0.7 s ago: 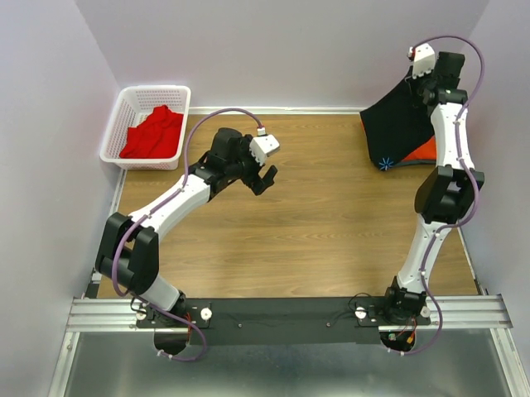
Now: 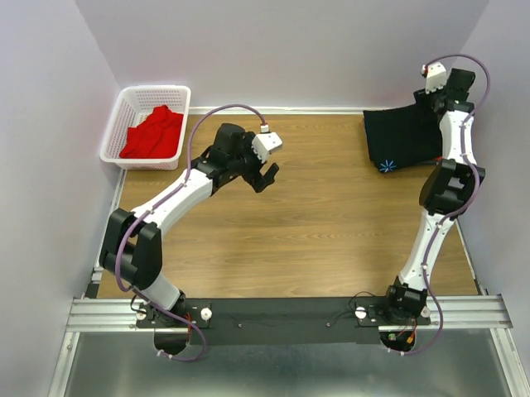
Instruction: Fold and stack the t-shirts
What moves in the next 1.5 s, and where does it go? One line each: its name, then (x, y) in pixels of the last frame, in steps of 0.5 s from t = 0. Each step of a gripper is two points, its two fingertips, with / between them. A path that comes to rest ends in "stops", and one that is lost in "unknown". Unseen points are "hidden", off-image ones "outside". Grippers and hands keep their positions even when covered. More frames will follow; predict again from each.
robot's left gripper: (257, 159)/(274, 180) (236, 144)/(256, 164) (216, 146)/(237, 164) (214, 175)/(234, 191)
robot's right gripper: (419, 110)/(438, 104) (426, 92)/(457, 84) (392, 126)/(420, 122) (370, 186)/(394, 184)

